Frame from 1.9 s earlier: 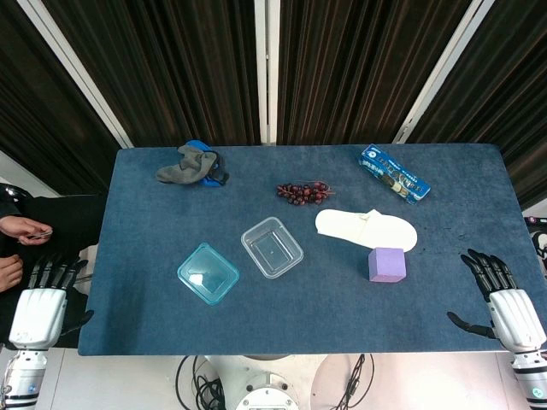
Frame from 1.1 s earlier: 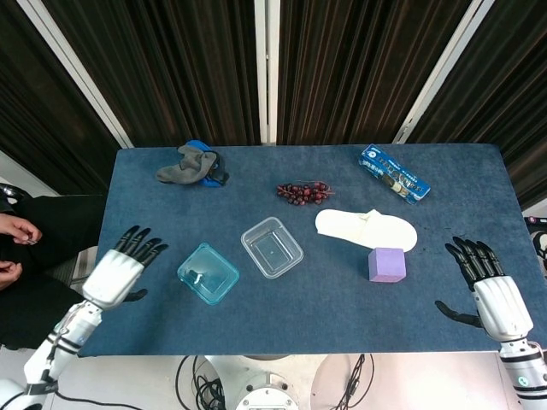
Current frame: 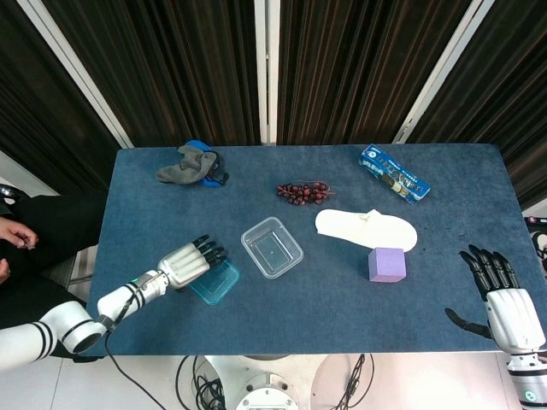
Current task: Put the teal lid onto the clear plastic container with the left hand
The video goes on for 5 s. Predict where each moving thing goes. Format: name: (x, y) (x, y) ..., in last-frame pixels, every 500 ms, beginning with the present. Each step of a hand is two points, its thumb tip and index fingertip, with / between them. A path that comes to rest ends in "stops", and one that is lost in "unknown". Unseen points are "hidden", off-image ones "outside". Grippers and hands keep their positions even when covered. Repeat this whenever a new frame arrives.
teal plastic lid: (208, 273) (209, 273) (211, 273) (209, 263) (258, 259) (279, 257) (276, 253) (273, 250) stops
left robot hand: (193, 280)/(226, 258) (196, 279)/(229, 259) (198, 279)/(231, 257) (193, 275)/(227, 240) (241, 267)/(278, 241) (264, 262)/(303, 243) (262, 258)/(299, 239) (259, 255)/(296, 237) stops
right robot hand: (445, 309)/(460, 252) (450, 309)/(466, 252) (450, 309)/(467, 253) (450, 310)/(466, 254) (455, 313)/(473, 256) (459, 314)/(478, 258) (459, 314)/(478, 257) (460, 314)/(480, 258) (460, 314)/(481, 258) (462, 315)/(484, 259) (464, 315)/(486, 259)
person's left hand: (23, 244)/(32, 244) (27, 239)/(35, 241) (28, 240)/(36, 241) (9, 237)/(15, 234) outside outside outside outside outside outside outside

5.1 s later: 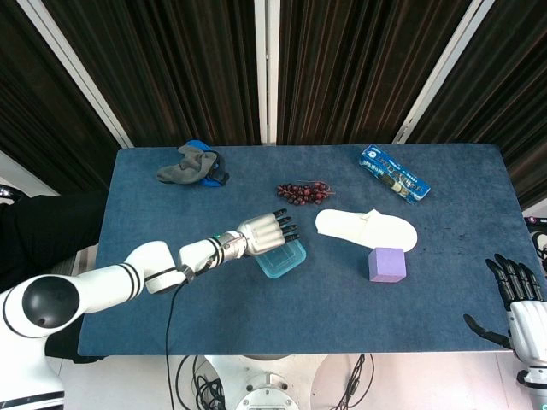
left robot hand: (258, 255)/(299, 237) (254, 258)/(298, 235) (247, 265)/(291, 231) (249, 276)/(285, 239) (247, 277)/(284, 240) (245, 274)/(281, 235) (231, 278)/(264, 237) (225, 283)/(256, 243) (230, 289)/(262, 250) (237, 303)/(275, 268) (238, 303)/(275, 269)

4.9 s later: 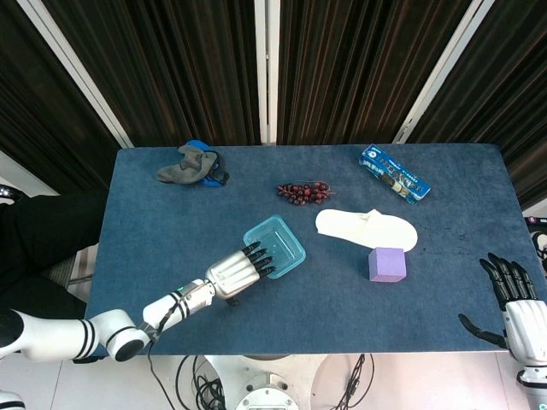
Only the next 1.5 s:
left robot hand: (238, 303)/(275, 269) (237, 304)/(274, 269) (226, 288)/(257, 246) (210, 261)/(232, 212)

